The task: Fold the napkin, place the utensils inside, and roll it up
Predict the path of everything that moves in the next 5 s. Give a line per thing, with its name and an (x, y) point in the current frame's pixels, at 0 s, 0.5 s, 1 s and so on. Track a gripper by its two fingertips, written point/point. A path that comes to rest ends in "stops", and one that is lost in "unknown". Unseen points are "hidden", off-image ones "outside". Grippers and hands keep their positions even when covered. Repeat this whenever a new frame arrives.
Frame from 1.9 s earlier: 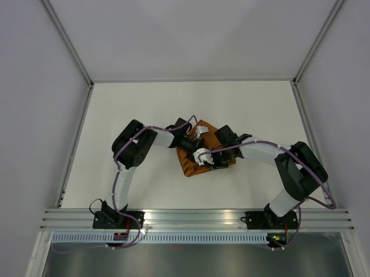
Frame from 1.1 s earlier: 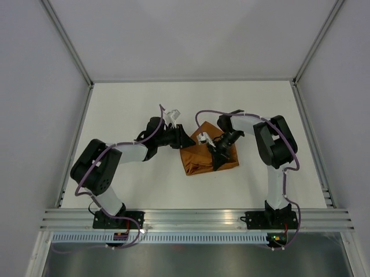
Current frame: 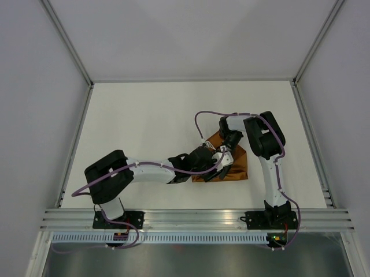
brown napkin: (223, 162) (223, 162) (223, 162) (223, 160) (222, 159) (220, 160) (216, 161) (213, 162) stops
robot's left gripper: (218, 168)/(220, 175) (218, 175)/(220, 182) (217, 175)/(219, 181) (221, 178)/(221, 178) (222, 177)/(222, 177) (222, 177)/(222, 177) (219, 179)/(219, 179) (217, 180)/(217, 180) stops
robot's right gripper: (221, 179)/(220, 178) (221, 179)/(220, 178) (221, 178)/(221, 178) (223, 177)/(223, 176) (227, 156)/(229, 153) (242, 140)/(246, 136) (240, 159)/(242, 151) (230, 177)/(229, 167) (223, 185)/(221, 175) (221, 182)/(220, 175) (219, 179)/(219, 176)

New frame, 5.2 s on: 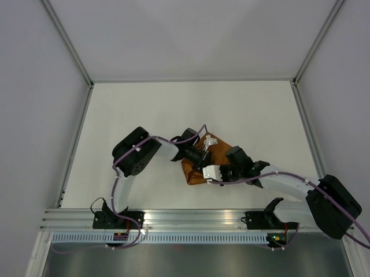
brown napkin: (210, 162) (210, 158) (212, 158) (215, 159) (217, 162) (218, 164) stops
robot's left gripper: (214, 178)/(215, 178) (209, 167)/(211, 168) (194, 151)/(198, 153) (203, 159)/(207, 162) (211, 163)/(214, 168) (212, 164)/(215, 169) (213, 168)/(217, 176) (216, 175)/(220, 184) (218, 177)/(221, 184) (220, 180)/(221, 182) (224, 182)/(225, 184)
robot's right gripper: (218, 178)/(217, 175) (217, 175)/(217, 172) (218, 173)/(217, 171) (218, 174)/(218, 172) (220, 178)/(219, 177) (221, 180)/(221, 179) (221, 180)/(221, 179) (221, 180)/(221, 179) (221, 180)/(221, 179) (222, 181)/(222, 180) (223, 172)/(223, 168)

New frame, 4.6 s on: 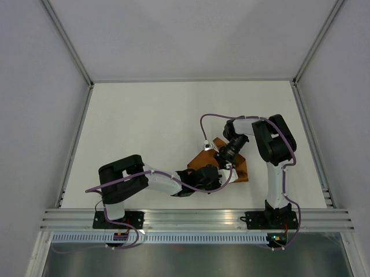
robot's left gripper: (220, 180)/(221, 183) (224, 183)/(225, 185) (220, 178)/(221, 179) (221, 178)/(221, 179) (222, 178)/(222, 179) (222, 178)/(222, 179) (221, 177)/(222, 178) (216, 173)/(218, 175) (212, 168)/(215, 170) (216, 168)/(221, 173) (215, 169)/(218, 178)
robot's right gripper: (222, 181)/(222, 180) (224, 165)/(224, 161) (239, 146)/(241, 141) (241, 161)/(243, 154) (230, 175)/(229, 164) (227, 182)/(226, 174) (225, 179)/(225, 176) (222, 176)/(222, 173) (224, 173)/(224, 171) (225, 174)/(224, 173) (225, 175)/(225, 174)

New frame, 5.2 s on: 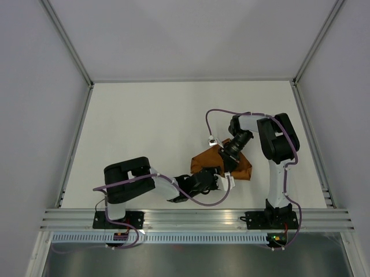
brown napkin: (223, 163) (225, 165) (227, 166) (228, 168) (228, 170) (227, 171) (226, 172) (225, 172) (223, 168) (221, 164) (220, 162)
robot's left gripper: (217, 167)/(220, 177) (226, 172)/(226, 176) (228, 174)/(228, 178) (231, 177)/(231, 181) (231, 179)/(232, 180) (228, 181)/(228, 181) (226, 181)/(227, 181) (226, 181)/(226, 181) (225, 180)/(225, 180) (220, 172)/(222, 172) (211, 160)/(213, 159)
robot's right gripper: (226, 175)/(226, 174) (229, 176)/(229, 175) (229, 170)/(229, 167) (239, 142)/(242, 138) (248, 140)/(252, 135) (244, 164)/(246, 156) (235, 177)/(235, 167) (230, 182)/(229, 172) (229, 181)/(229, 177) (225, 174)/(225, 171) (224, 171)/(224, 169)

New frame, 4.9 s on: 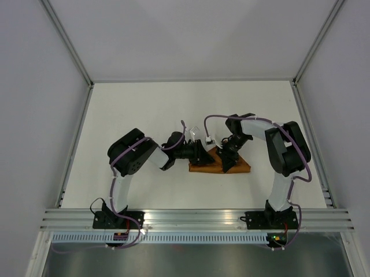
brown napkin: (220, 162) (220, 162) (220, 162) (220, 162) (221, 162) (225, 164) (229, 166) (228, 167) (225, 168) (224, 170) (223, 171)
robot's left gripper: (212, 161)/(215, 160) (203, 150)/(207, 153) (217, 161)/(220, 169) (219, 165)/(221, 175) (223, 168)/(223, 169) (227, 169)/(227, 170) (231, 174)/(231, 175) (229, 174)/(229, 175) (226, 176)/(226, 176) (224, 177)/(224, 178) (223, 178)/(223, 178)
robot's right gripper: (224, 171)/(224, 169) (224, 170)/(224, 169) (224, 170)/(224, 168) (224, 170)/(224, 168) (224, 170)/(224, 168) (229, 162)/(230, 158) (243, 136)/(246, 132) (250, 144)/(254, 138) (239, 170)/(240, 160) (233, 179)/(232, 168) (229, 181)/(228, 171)

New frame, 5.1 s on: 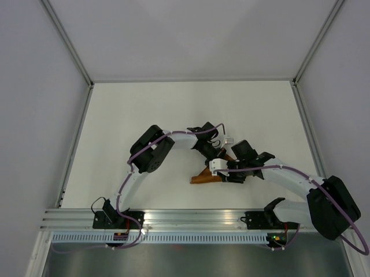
robot's left gripper: (223, 178)/(223, 178) (220, 176)/(221, 176) (205, 163)/(209, 163) (204, 157)/(211, 164) (217, 166)/(222, 178) (221, 166)/(223, 174) (224, 170)/(225, 173) (225, 170)/(226, 173) (227, 169)/(228, 171) (223, 173)/(224, 174) (221, 176)/(222, 177)
robot's right gripper: (229, 180)/(228, 172) (227, 176)/(226, 172) (226, 171)/(225, 168) (225, 170)/(225, 168) (225, 171)/(224, 169) (225, 172)/(225, 171) (226, 171)/(226, 168) (239, 143)/(241, 138) (249, 154)/(253, 145) (235, 174)/(236, 162) (227, 178)/(226, 166)

